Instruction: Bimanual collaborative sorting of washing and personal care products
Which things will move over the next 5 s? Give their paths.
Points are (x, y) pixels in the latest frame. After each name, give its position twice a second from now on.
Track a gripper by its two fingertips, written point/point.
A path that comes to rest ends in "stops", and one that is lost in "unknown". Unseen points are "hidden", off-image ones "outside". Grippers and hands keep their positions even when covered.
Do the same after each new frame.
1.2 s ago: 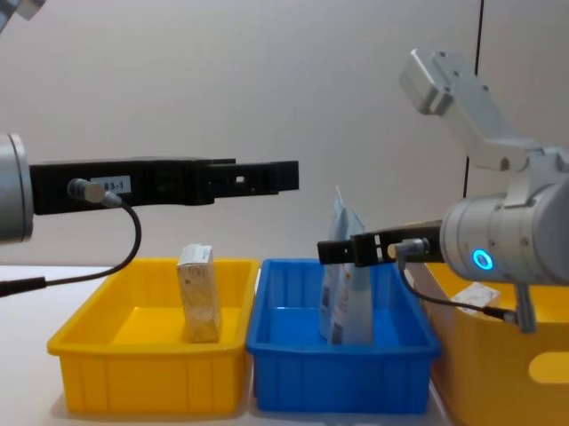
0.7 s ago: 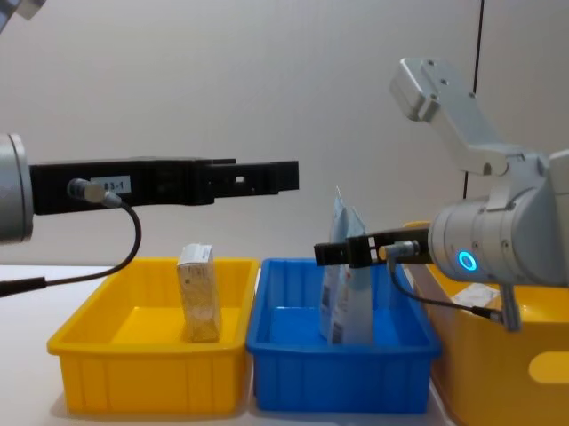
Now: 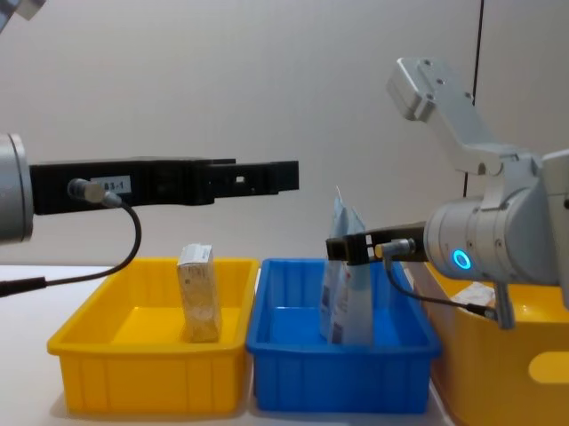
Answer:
white and blue tube: (352, 288) (351, 290) (352, 284) (358, 245) (377, 177) (406, 118) (453, 113) (503, 140) (537, 200) (544, 281) (550, 348)
right gripper: (327, 249)/(357, 244) (344, 247)/(350, 245) (347, 239)/(353, 237) (359, 193)/(365, 192) (386, 119)/(392, 118) (421, 59)/(428, 59) (467, 53)/(473, 53) (515, 83)/(521, 83) (543, 133)/(551, 131) (542, 155)/(561, 150) (539, 174)/(567, 165)

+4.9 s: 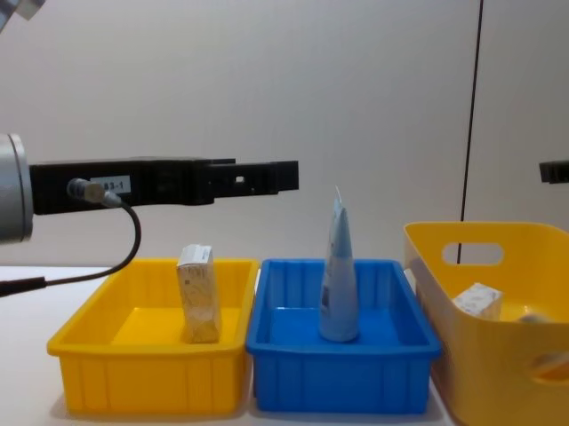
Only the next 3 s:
white and blue tube: (549, 346) (553, 356) (556, 366) stops
right gripper: (541, 172)/(567, 164) (528, 180)/(567, 170) (514, 188)/(565, 175) (493, 208)/(544, 189) (474, 225)/(524, 201) (467, 230)/(516, 204) (466, 232)/(514, 206)

